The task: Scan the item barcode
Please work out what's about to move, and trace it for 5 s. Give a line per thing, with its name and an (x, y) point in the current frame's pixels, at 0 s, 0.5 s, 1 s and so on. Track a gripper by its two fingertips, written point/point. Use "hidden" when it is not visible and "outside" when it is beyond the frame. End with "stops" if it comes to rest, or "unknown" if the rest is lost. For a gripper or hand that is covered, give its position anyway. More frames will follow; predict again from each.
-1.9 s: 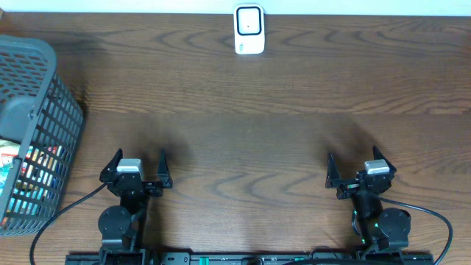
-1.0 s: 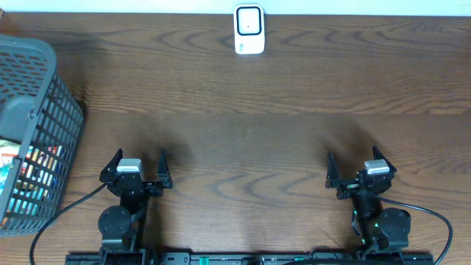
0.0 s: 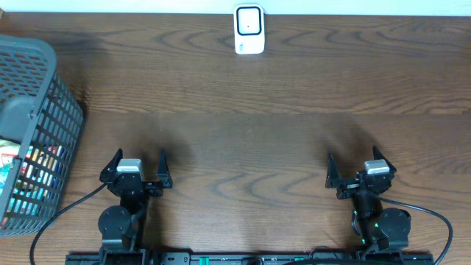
small teal tissue pack: (4, 176) (4, 176) (4, 176) (4, 176) hidden (4, 176) hidden hidden hidden hidden (13, 40)
robot's left gripper: (121, 149)/(161, 151) (121, 149)/(161, 151) (118, 138)/(166, 150) outside/(59, 22) outside outside outside/(7, 156) outside/(4, 152) (0, 179)/(4, 163) outside outside

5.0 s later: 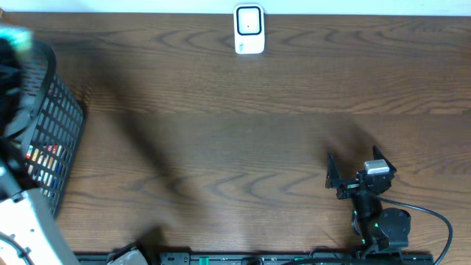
small teal tissue pack: (13, 40) (198, 70) (276, 90) (291, 95) stops
large yellow snack bag: (27, 162) (27, 162) (27, 162) (27, 162) (27, 162) (27, 162) (27, 162) (29, 162) (24, 156) hidden (92, 52)
robot's left gripper: (16, 41)/(17, 38) (233, 60)/(236, 59) (267, 97)/(280, 95) (216, 41)/(232, 35) (30, 45)/(42, 28) outside/(4, 108) (7, 156)/(33, 128) (21, 161)/(47, 140) (26, 154)/(27, 153) outside (111, 19)/(113, 18)

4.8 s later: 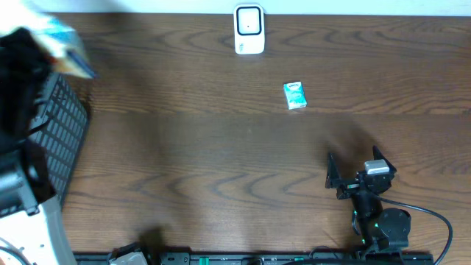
large yellow snack bag: (46, 43) (161, 65) (251, 85) (261, 94) stops
crumpled light blue packet: hidden hidden (25, 201) (25, 201) (25, 201) (25, 201) hidden hidden hidden hidden (151, 34)
robot's left gripper: (28, 29)/(29, 28) (221, 47)/(222, 47) (246, 75)/(260, 77) (240, 61)/(259, 63) outside/(6, 62) outside (6, 199)/(29, 171) (24, 211)/(37, 195) (9, 193)/(11, 191) outside (187, 54)/(189, 53)

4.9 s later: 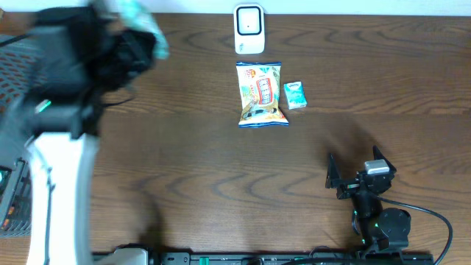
crumpled light blue packet: (141, 26) (178, 57) (215, 87) (230, 99) stops
small orange pack: (4, 218) (4, 218) (4, 218) hidden hidden hidden hidden hidden hidden (91, 50) (116, 62)
robot's left gripper: (158, 40)/(160, 39) (214, 88)/(220, 88) (202, 83)/(230, 86) outside/(9, 51) outside outside/(1, 195) outside/(9, 198) (3, 215)/(6, 211) outside (8, 75)/(9, 72) (161, 67)/(163, 66)

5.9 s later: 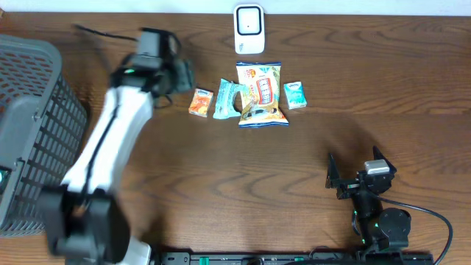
dark green square box with white ring: (2, 177) hidden hidden hidden hidden hidden hidden hidden hidden (121, 26) (190, 48)
robot's left gripper: (159, 72)/(184, 68) outside outside outside/(2, 161) outside outside outside outside outside (51, 43)/(59, 26) (162, 60)/(176, 55)

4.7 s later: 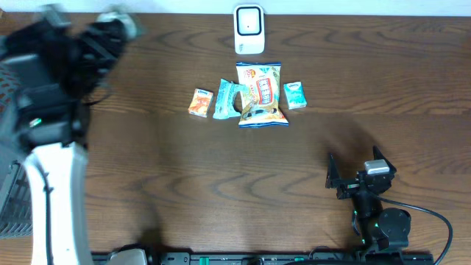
dark green square box with white ring: (121, 26) (209, 60) (219, 66) stops
robot's left gripper: (115, 36)/(129, 25) (163, 73)/(178, 69) (149, 82)/(170, 78) (130, 112)/(168, 105) stops
robot's right gripper: (330, 153)/(370, 147) (330, 153)/(370, 147) (330, 153)/(370, 147) (330, 153)/(370, 147) (330, 153)/(371, 147) (312, 166)/(352, 141) (338, 210)/(396, 183) (327, 129)/(382, 87) (286, 103)/(306, 70) (279, 105)/(294, 88) (260, 81)/(287, 79)

